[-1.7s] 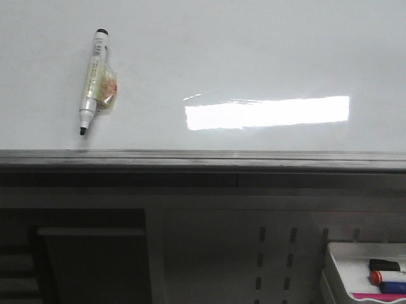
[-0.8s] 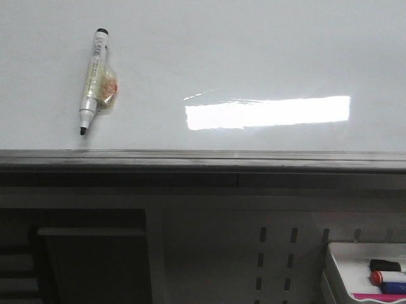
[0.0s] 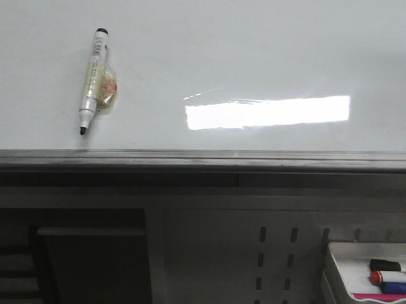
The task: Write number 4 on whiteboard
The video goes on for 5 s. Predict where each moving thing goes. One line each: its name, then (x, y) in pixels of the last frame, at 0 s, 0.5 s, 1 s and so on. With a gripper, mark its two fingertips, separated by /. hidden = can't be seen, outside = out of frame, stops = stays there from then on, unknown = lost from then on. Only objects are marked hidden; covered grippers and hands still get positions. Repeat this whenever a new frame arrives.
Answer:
white marker with taped red magnet: (94, 82) (94, 82) (95, 82) (104, 71) (156, 81) (171, 87) (169, 87) (219, 66) (247, 42) (252, 37) (218, 74)
robot's left gripper: outside (44, 76)/(74, 68) (98, 117)/(119, 114) (108, 106)/(115, 108) (140, 126)/(139, 139) (157, 131)/(155, 147) (155, 133)/(152, 149) outside outside outside outside
robot's right gripper: outside outside outside outside (318, 29)/(331, 10) (198, 79)/(225, 52) (206, 69)/(214, 60) (239, 57)/(247, 50) (272, 28)/(281, 24) (289, 32)/(297, 29) (239, 74)/(247, 72)

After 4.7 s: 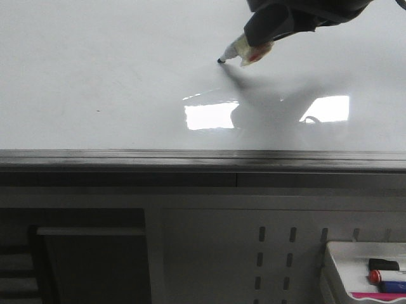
white marker with taped red magnet: (254, 40) (218, 84) (286, 75) (342, 56) (290, 40) (269, 101) (239, 58) (202, 17) (182, 15) (180, 17) (175, 7)
robot's left gripper: outside outside outside outside outside outside outside (37, 26)/(22, 42) (163, 58)/(166, 70) (164, 61)/(164, 68) (168, 57)/(169, 62)
robot's right gripper: (284, 38)/(293, 35) (238, 75)/(246, 73) (345, 59)/(353, 59) (373, 9)/(382, 8) (315, 29)/(324, 28) (295, 86)/(303, 85) (281, 54)/(289, 53) outside outside outside outside

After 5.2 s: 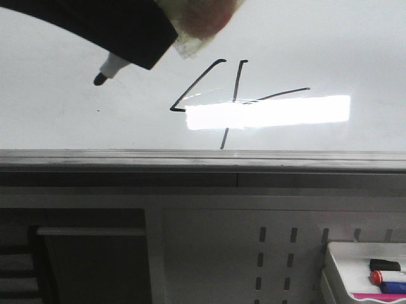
white marker with taped red magnet: (173, 2) (160, 21) (147, 41) (134, 60) (132, 63) (130, 65) stops
robot's left gripper: (174, 45)/(178, 49) (126, 64)/(134, 62) (146, 92)/(154, 90) (146, 96)/(154, 94) (142, 97)/(156, 93) (136, 93)/(157, 87) (125, 86)/(164, 74) outside outside outside outside

